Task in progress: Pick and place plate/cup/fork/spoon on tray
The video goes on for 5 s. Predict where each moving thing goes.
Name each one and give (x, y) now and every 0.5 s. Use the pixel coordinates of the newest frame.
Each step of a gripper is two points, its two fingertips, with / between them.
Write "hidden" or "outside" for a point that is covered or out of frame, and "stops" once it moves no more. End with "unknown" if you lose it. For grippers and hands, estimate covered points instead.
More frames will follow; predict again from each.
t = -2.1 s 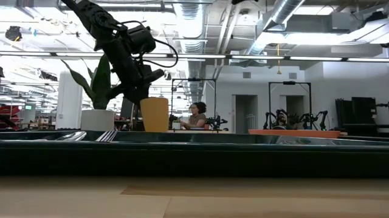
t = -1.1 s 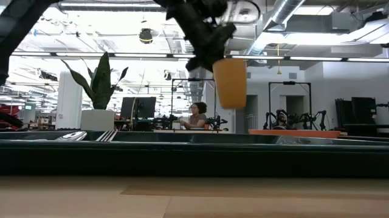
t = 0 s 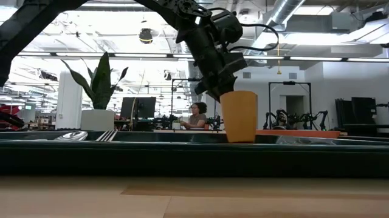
coral red plate: (294, 134) (294, 134) (294, 134) (294, 134) (294, 134) (300, 134) (308, 133) (314, 133) (313, 134) (313, 134) (302, 132)
robot's left gripper: (231, 111)/(232, 111) (232, 110)/(233, 110) (234, 109)/(236, 108) (235, 100)/(239, 99) (240, 48)/(246, 43) outside outside outside stops
robot's right gripper: outside outside outside outside (285, 6)/(291, 11) (294, 97)/(312, 98) (317, 127)/(338, 129) (328, 138)/(349, 141) (337, 126)/(359, 127) (340, 133)/(361, 136) (334, 122)/(355, 125)

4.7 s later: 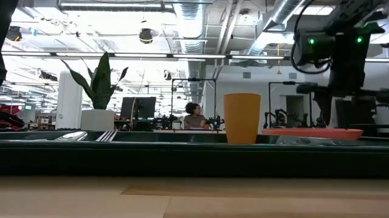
coral red plate: (312, 134) (296, 131) (279, 127) (262, 95) (244, 44) (233, 11) (230, 9) (226, 14) (210, 21) (165, 0) (176, 46)
robot's left gripper: outside outside outside outside outside (187, 26)/(194, 14) (196, 19)/(202, 6) (196, 20)/(197, 19) (184, 29)/(184, 29) (142, 15)/(142, 15) (140, 73)/(140, 73)
robot's right gripper: (329, 124)/(349, 128) (335, 130)/(356, 133) (327, 138)/(329, 138) (289, 80)/(289, 80) (272, 17)/(272, 17) (271, 13)/(271, 13) (264, 13)/(265, 14) (265, 13)/(265, 14) outside/(281, 0) outside outside

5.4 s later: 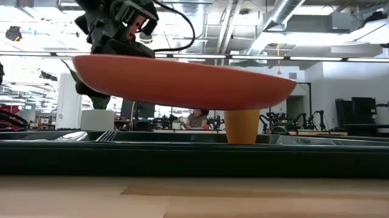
coral red plate: (184, 84) (203, 100) (215, 113) (226, 116) (237, 119) (236, 125) (236, 128) (237, 130) (240, 132) (244, 133) (246, 134)
robot's left gripper: (128, 91)/(128, 91) (135, 103)/(135, 103) (144, 114)/(144, 114) (147, 118)/(147, 118) (156, 125)/(156, 125) (155, 128)/(161, 121) (157, 130)/(171, 112) (154, 127)/(176, 103) (152, 112)/(174, 91) (166, 5)/outside outside
robot's right gripper: outside outside outside outside outside outside outside outside outside outside outside/(289, 4)

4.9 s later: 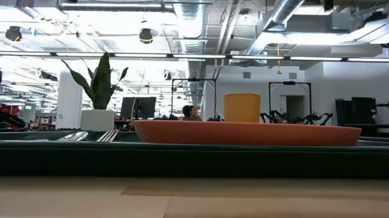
robot's left gripper: outside (94, 32)/(89, 12) (101, 65)/(95, 48) (107, 61)/(101, 46) (108, 63)/(105, 47) (107, 53)/(98, 40) (107, 61)/(101, 47) stops
robot's right gripper: outside (292, 21)/(293, 37) (292, 42)/(293, 57) (292, 57)/(293, 71) (299, 41)/(297, 56) (302, 42)/(299, 53) (302, 43)/(299, 54) (301, 53)/(298, 63) stops

